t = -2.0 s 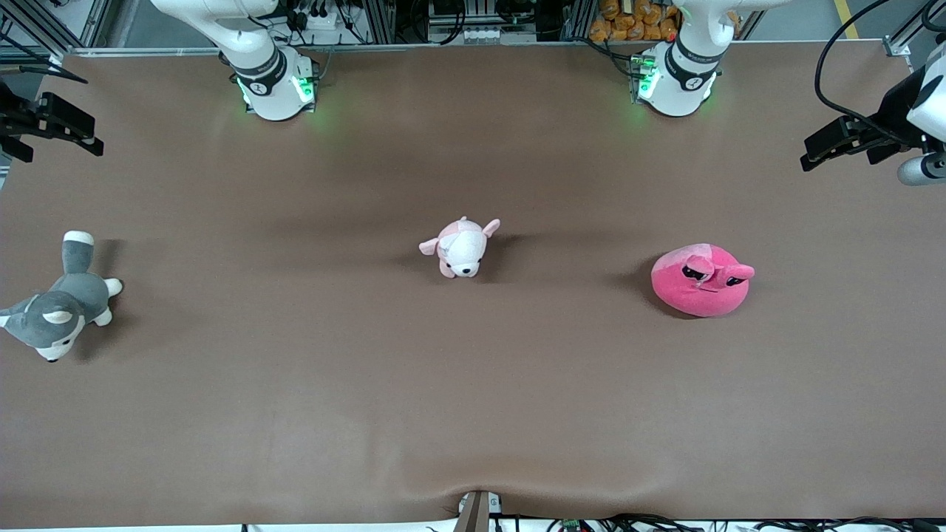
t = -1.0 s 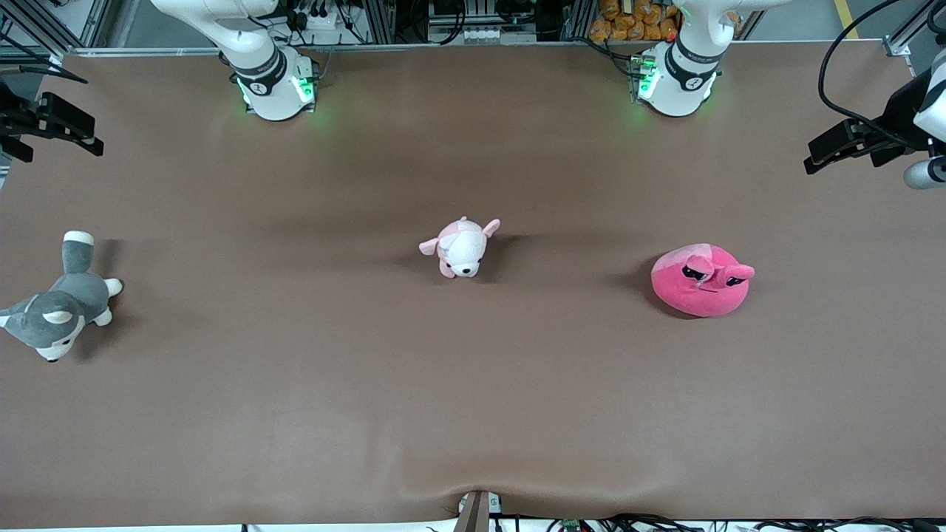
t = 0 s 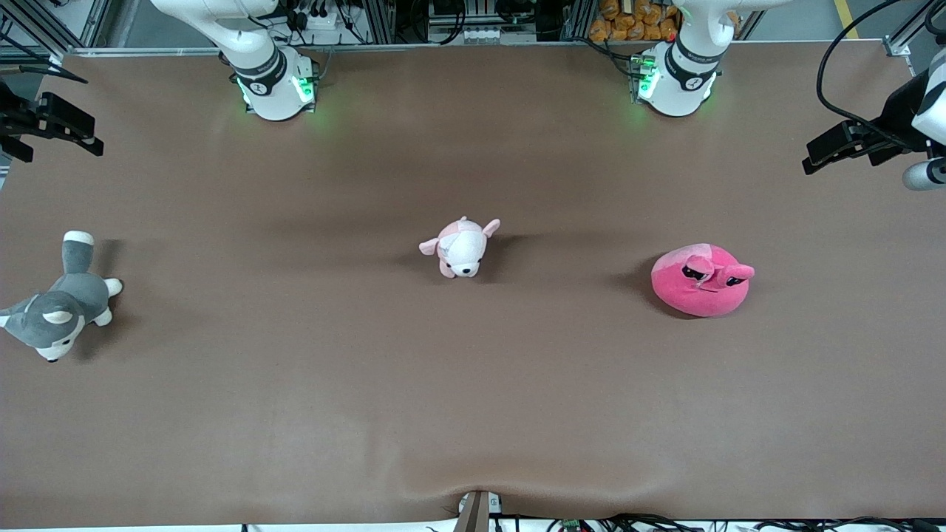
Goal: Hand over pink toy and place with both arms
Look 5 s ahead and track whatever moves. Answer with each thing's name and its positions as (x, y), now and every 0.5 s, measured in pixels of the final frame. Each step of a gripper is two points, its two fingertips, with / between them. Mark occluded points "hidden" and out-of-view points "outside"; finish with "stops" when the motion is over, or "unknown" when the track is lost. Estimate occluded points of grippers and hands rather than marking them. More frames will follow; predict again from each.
robot's left gripper: (811, 171)/(872, 161) (808, 169)/(870, 159) (802, 189)/(857, 169) (820, 231)/(855, 191) (849, 253)/(882, 209) (850, 275)/(858, 225) (805, 304)/(797, 256) (763, 301)/(754, 256) (755, 293)/(747, 249) (748, 291)/(741, 251) (737, 283)/(733, 260)

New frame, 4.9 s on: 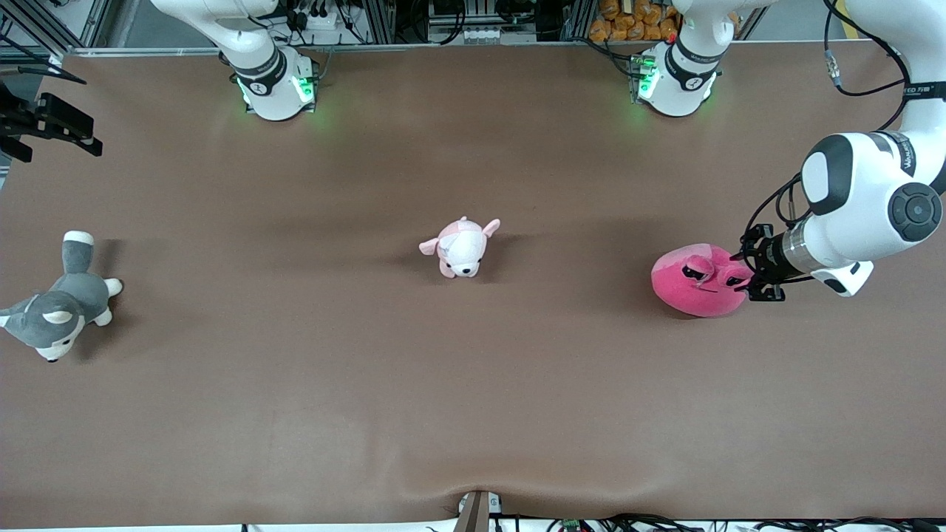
round bright pink plush toy: (702, 281) (697, 282) (677, 276) (578, 233) (488, 215) (431, 226) (402, 220) (404, 218) (368, 231) (296, 246) (242, 261)
robot's left gripper: (741, 286)/(736, 256) (723, 274)/(722, 268) (725, 268)/(725, 262) (628, 236)/(628, 230) (506, 191)/(504, 185) (425, 192)/(423, 186) (409, 193)/(406, 187) (409, 194)/(406, 188) (444, 226)/(429, 193) (594, 267)/(578, 209) (733, 278)/(750, 228)
robot's right gripper: (33, 156)/(98, 150) (26, 157)/(93, 153) (22, 157)/(89, 153) (70, 154)/(128, 163) (188, 146)/(228, 178) (283, 149)/(304, 195) (356, 167)/(363, 210) (358, 191)/(359, 200) (335, 204)/(335, 210) (249, 228)/(249, 234) (183, 259)/(184, 263)

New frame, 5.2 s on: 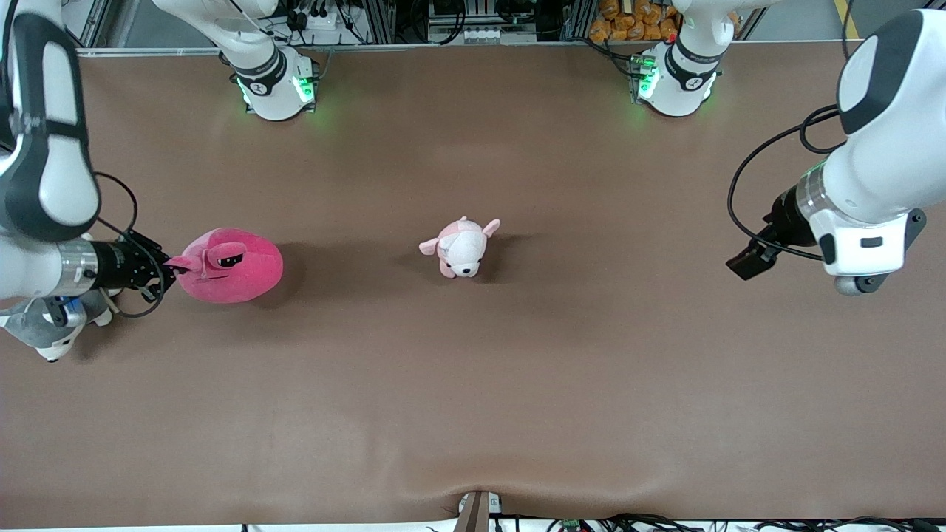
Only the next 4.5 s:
robot's left gripper: (738, 265)/(772, 222) (756, 253)/(805, 223) (799, 220)/(860, 200) (810, 178)/(871, 160) (800, 159)/(863, 144) (800, 152)/(864, 141) (794, 140)/(858, 130) (795, 137)/(860, 131) (805, 133)/(872, 127) (804, 138)/(870, 132)
robot's right gripper: (182, 263)/(184, 268) (198, 265)/(201, 271) (137, 251)/(156, 277) (57, 215)/(98, 233) (34, 126)/(97, 120) (54, 130)/(126, 127) (15, 135)/(84, 127) stops

